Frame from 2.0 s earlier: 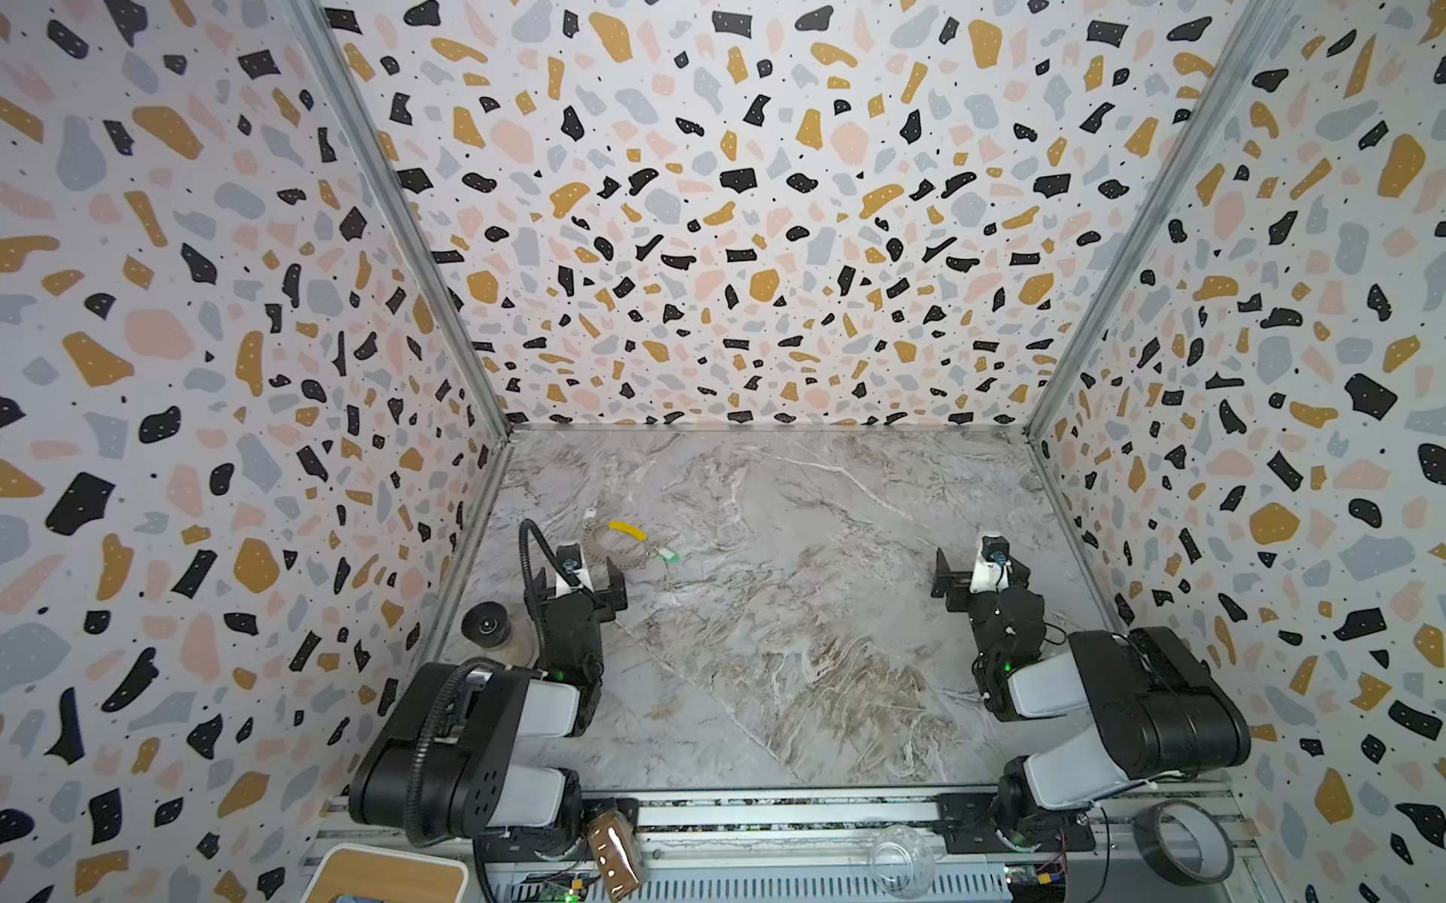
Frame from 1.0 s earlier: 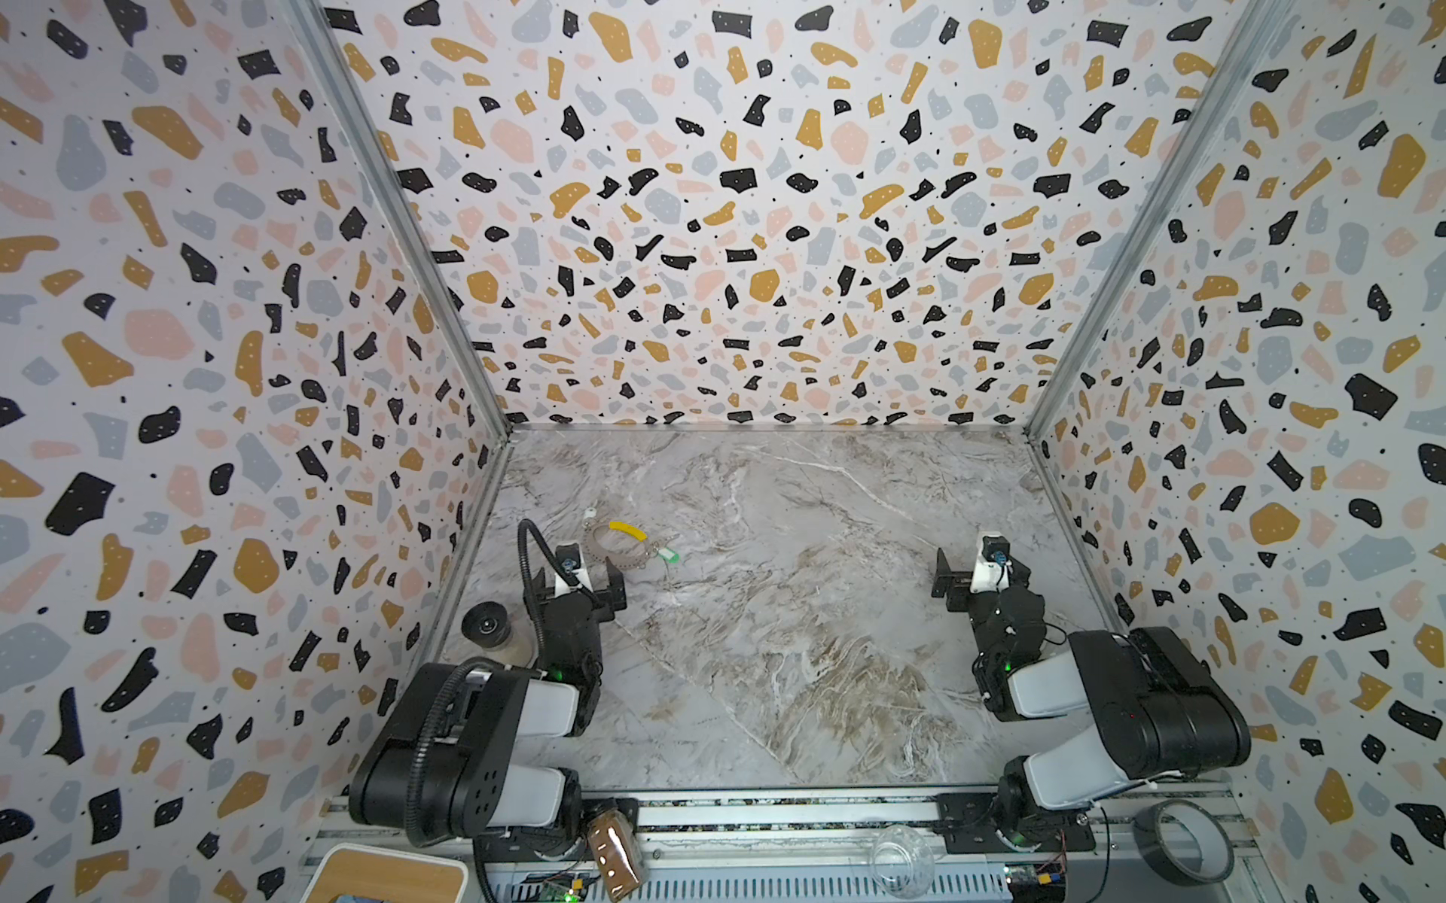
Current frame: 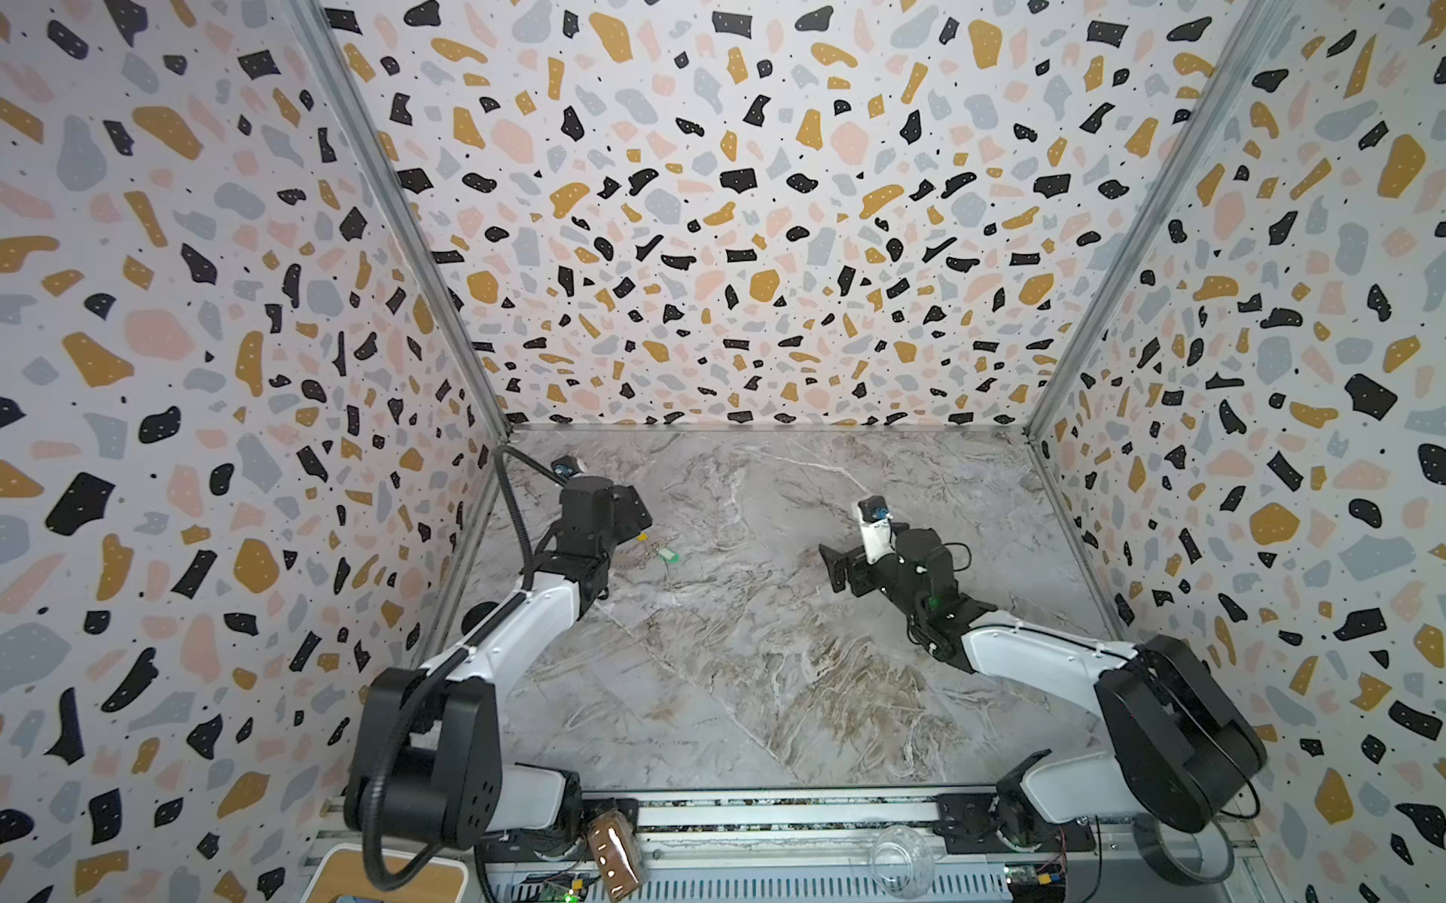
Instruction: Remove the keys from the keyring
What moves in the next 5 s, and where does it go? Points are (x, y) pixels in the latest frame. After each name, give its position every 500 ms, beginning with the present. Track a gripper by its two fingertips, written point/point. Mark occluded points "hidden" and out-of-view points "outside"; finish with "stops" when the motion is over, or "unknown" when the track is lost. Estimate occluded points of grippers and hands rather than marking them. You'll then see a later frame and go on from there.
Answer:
metal keyring with yellow sleeve: (619, 544) hidden hidden hidden hidden hidden (679, 586) stops
key with green cap: (666, 558) (666, 558) (669, 558) hidden hidden hidden (720, 596) (719, 598) hidden hidden hidden
robot's left gripper: (586, 518)/(634, 497) (629, 529)/(676, 514) (634, 536)/(682, 527) (651, 542)/(699, 538) (680, 552)/(726, 557) (695, 589)/(742, 600) (641, 534)/(695, 525) (616, 549)/(661, 528) (615, 555)/(659, 537) stops
robot's right gripper: (825, 540)/(874, 522) (800, 555)/(845, 533) (796, 558)/(839, 535) (791, 555)/(834, 531) (797, 566)/(840, 541) (816, 564)/(858, 536) (788, 569)/(808, 536) (710, 601)/(712, 566) (701, 604)/(700, 574) (709, 607)/(708, 586) (720, 612)/(719, 594)

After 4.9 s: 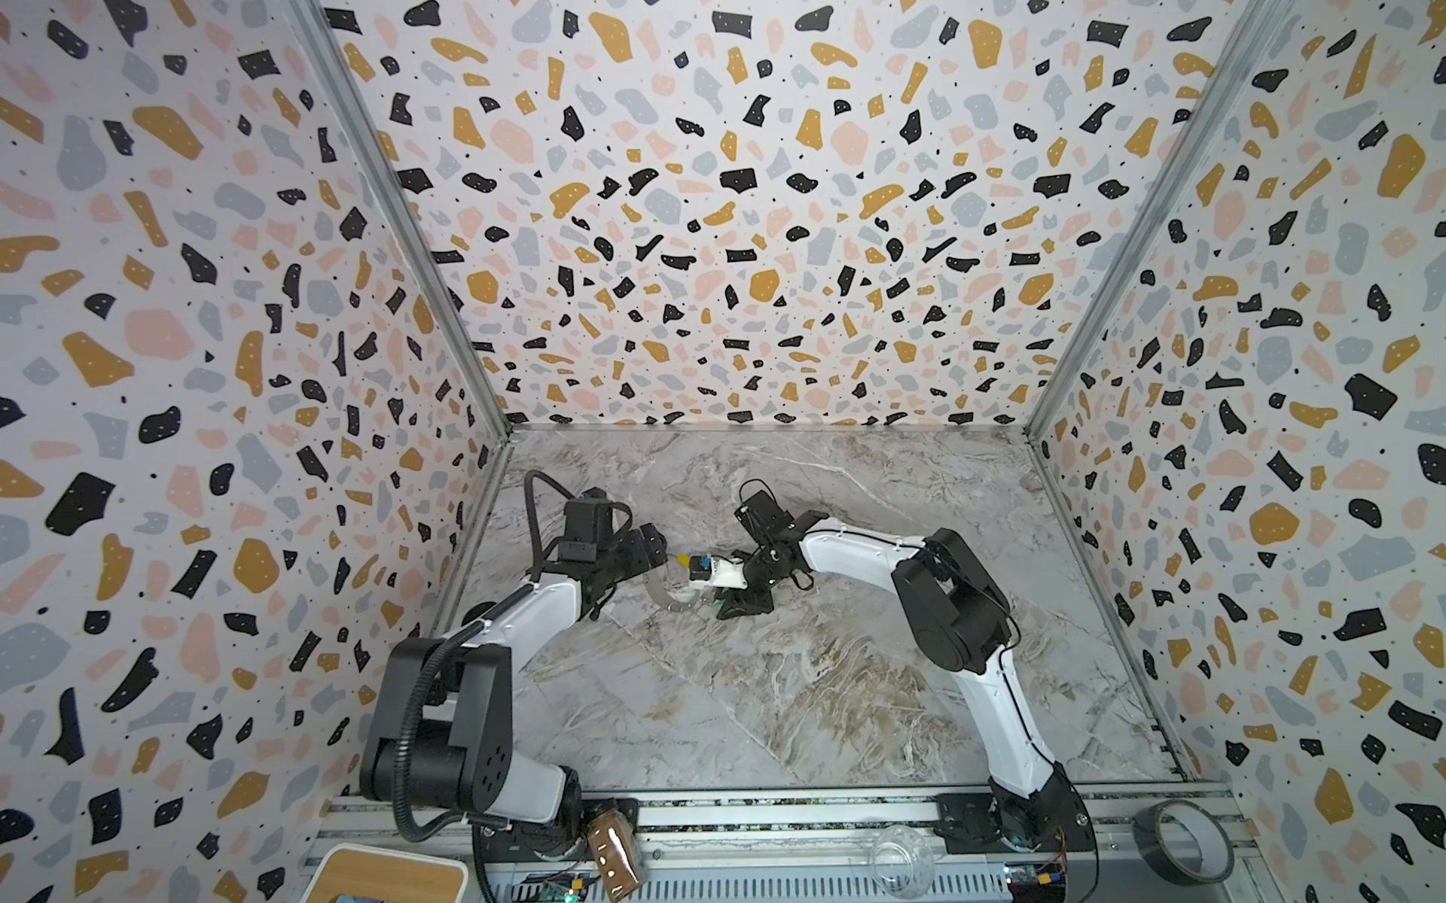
robot's right gripper: (719, 611)/(718, 594) (711, 603)/(711, 581) (712, 609)/(710, 591) (735, 607)/(736, 593) (747, 595)/(751, 579) (695, 581)/(701, 569) (693, 590)/(699, 581) stops

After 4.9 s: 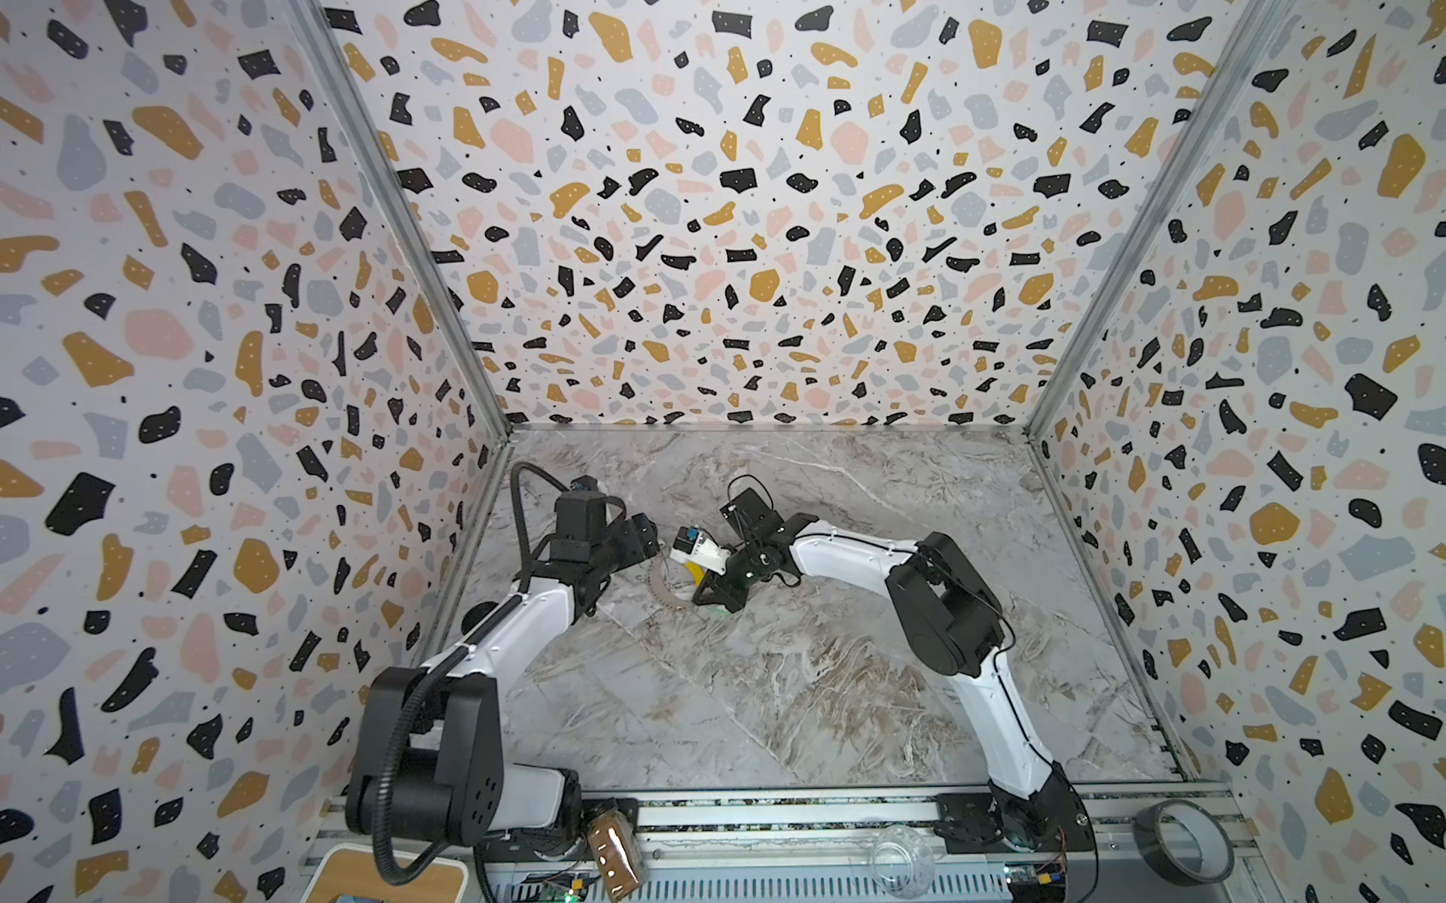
metal keyring with yellow sleeve: (678, 580) (708, 586) (754, 574) (763, 587) (762, 594) (765, 597) (768, 600) (771, 603) stops
key with green cap: hidden (725, 587) (763, 576) (770, 588) (769, 596) (773, 597) (777, 598) (780, 602) (781, 608) (768, 623) (766, 625)
robot's left gripper: (611, 545)/(653, 529) (599, 497)/(639, 488) (693, 505)/(712, 519) (747, 560)/(753, 575) (759, 578)/(762, 590) (761, 580)/(765, 591) (766, 579)/(769, 589) (771, 585)/(772, 587) stops
robot's right gripper: (696, 594)/(696, 594) (715, 570)/(715, 569) (760, 554)/(760, 553) (766, 570)/(766, 569) (765, 575)/(765, 574) (768, 578)/(768, 577) (771, 577)/(771, 575) (772, 578)/(772, 577) (776, 583)/(775, 567) (804, 568)/(805, 548) (790, 590)/(790, 578)

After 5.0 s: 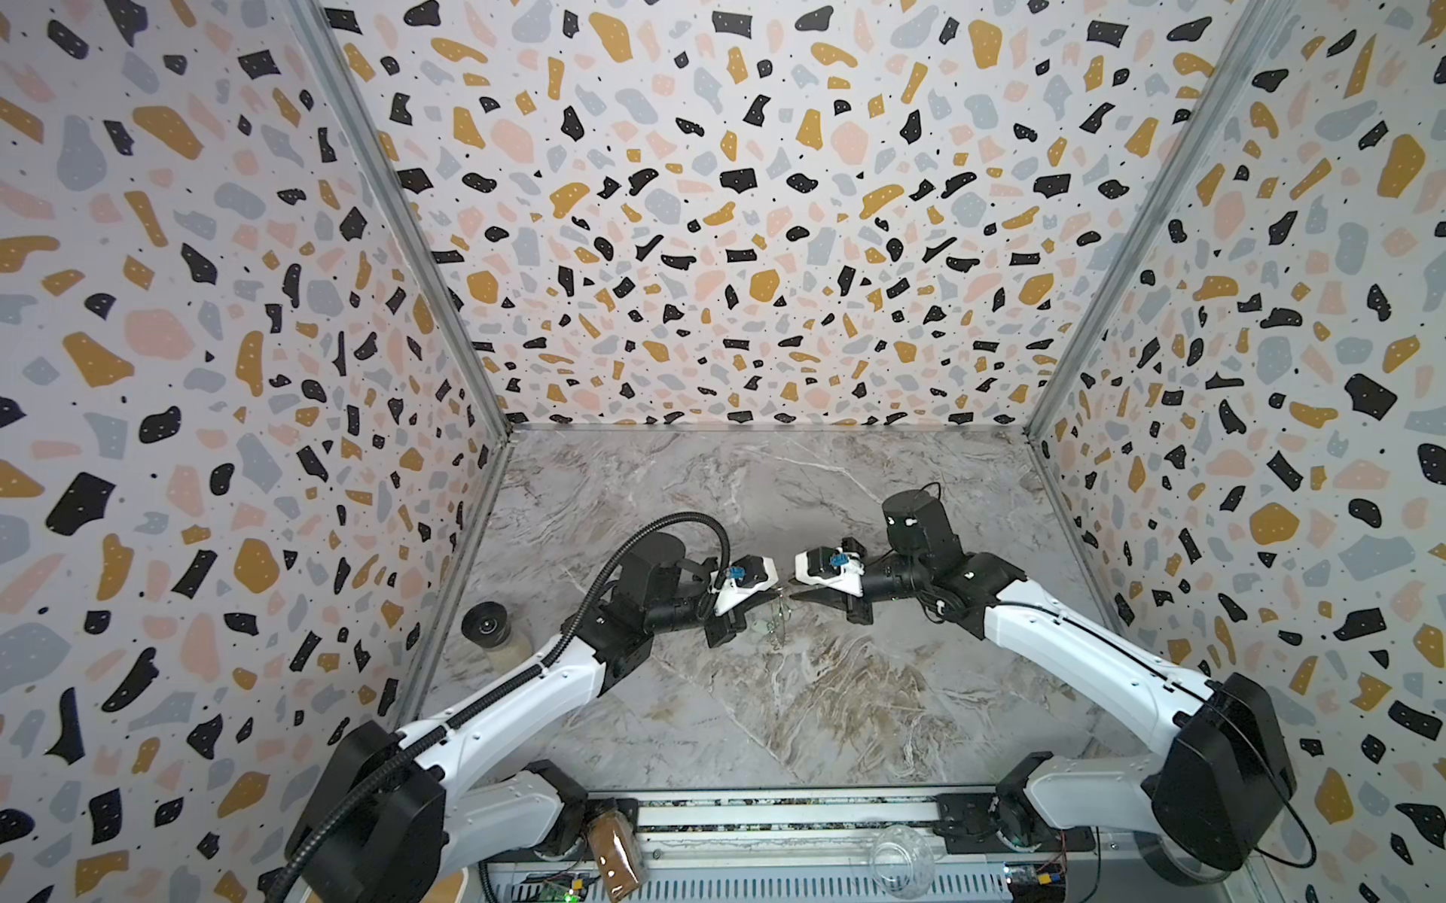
key with green cap: (766, 625) (764, 628) (770, 628) (766, 629) (769, 630) (774, 630) (775, 630) (774, 629) (772, 627) (771, 624) (793, 605)
robot's right gripper: (791, 591)/(791, 579) (784, 588)/(784, 579) (784, 585)/(784, 585) (784, 590)/(784, 589) (784, 582)/(784, 582) (787, 586)/(787, 585) (786, 586)/(786, 586) (786, 591)/(786, 591) (783, 592)/(783, 591) (783, 593)/(783, 593) (816, 569)/(818, 547)

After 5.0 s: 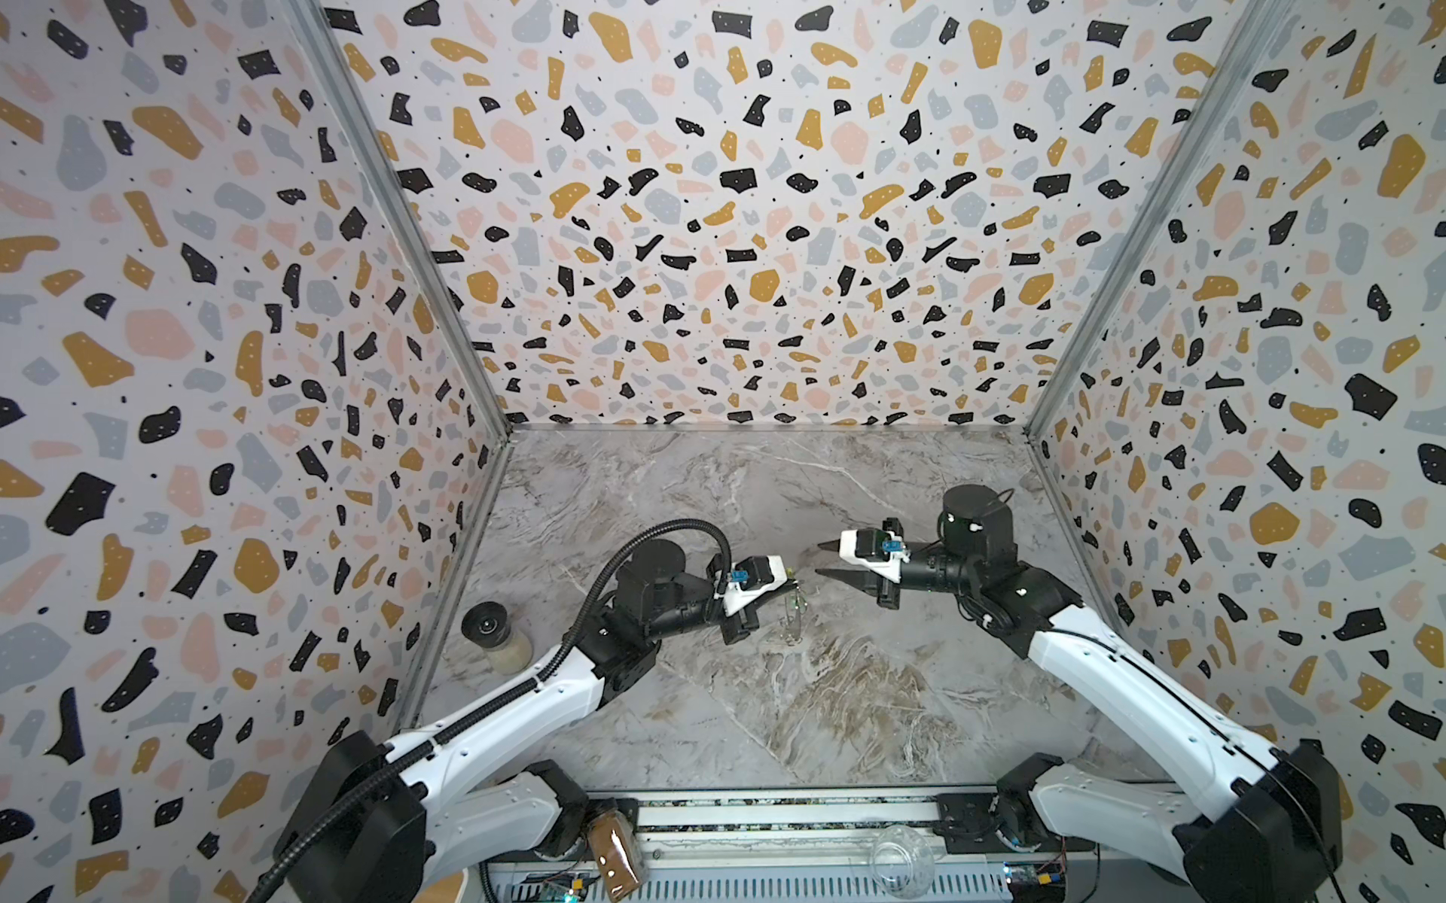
metal keyring with yellow sleeve: (795, 607) (810, 602) (815, 604) (817, 607) stops
robot's left gripper: (795, 584)/(795, 585) (812, 579)/(813, 579) (815, 582)/(816, 583) (816, 585)/(816, 586) (817, 578)/(818, 584) (800, 549)/(802, 565) (815, 578)/(815, 594) (817, 580)/(817, 591) (814, 583)/(814, 590) (815, 586)/(815, 587) (828, 577)/(828, 577)
robot's right gripper: (816, 569)/(818, 547) (824, 575)/(826, 561) (824, 587)/(825, 573) (823, 586)/(823, 578) (823, 583)/(823, 582) (824, 582)/(824, 582) (824, 583)/(824, 582) (818, 587)/(818, 586) (817, 587)/(817, 587) (817, 588)/(817, 587) (838, 580)/(841, 563)

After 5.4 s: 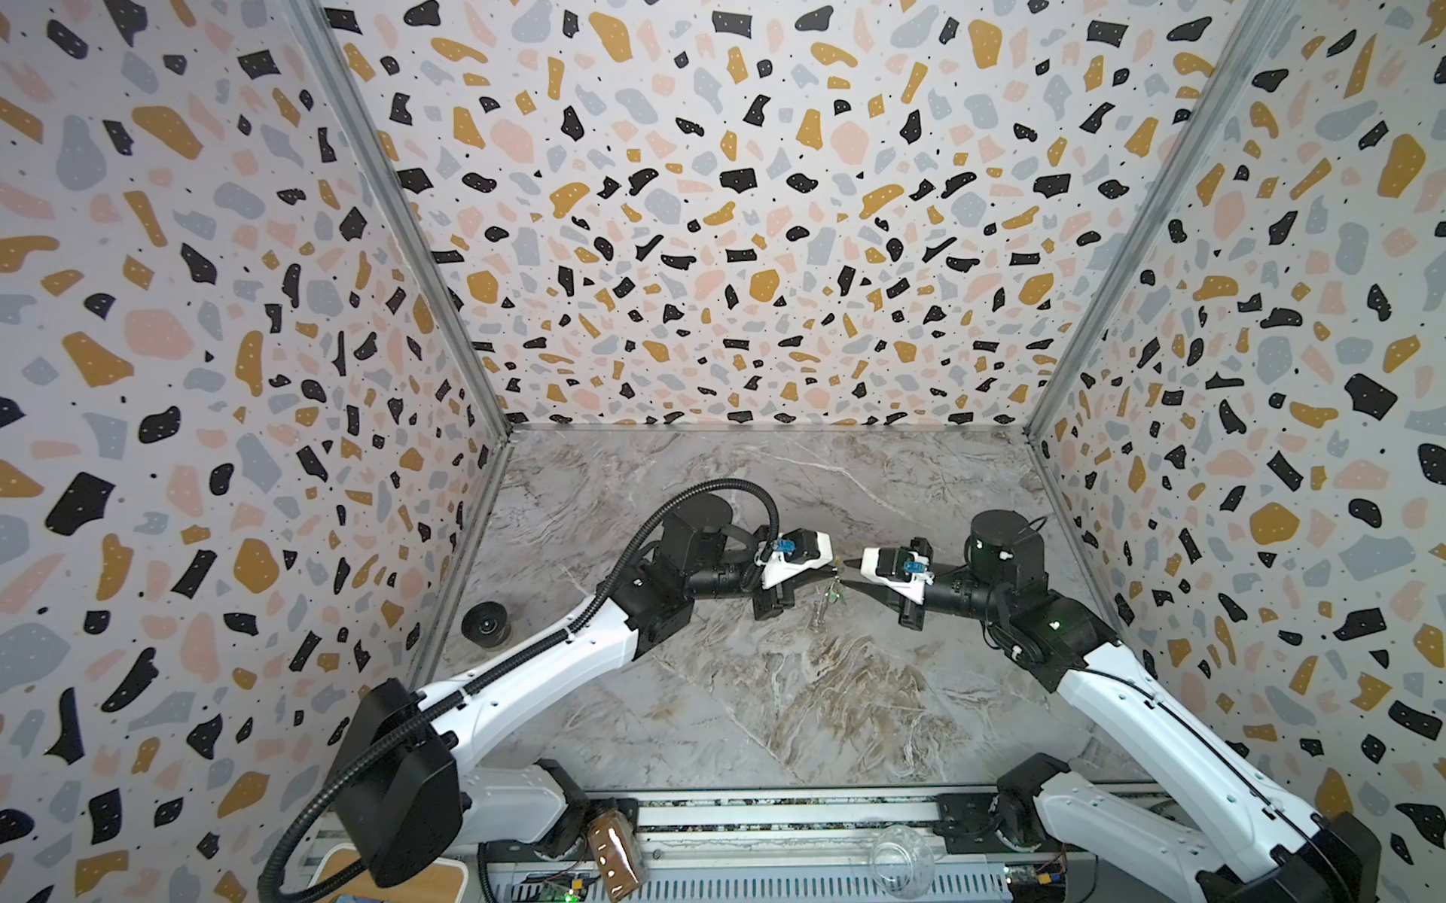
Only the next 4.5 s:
robot's right gripper: (841, 579)/(845, 563) (840, 578)/(842, 569) (842, 579)/(845, 564) (858, 586)/(864, 566) (840, 614)/(845, 589) (832, 608)/(837, 586) (834, 600)/(838, 582) (835, 594)/(837, 584) stops

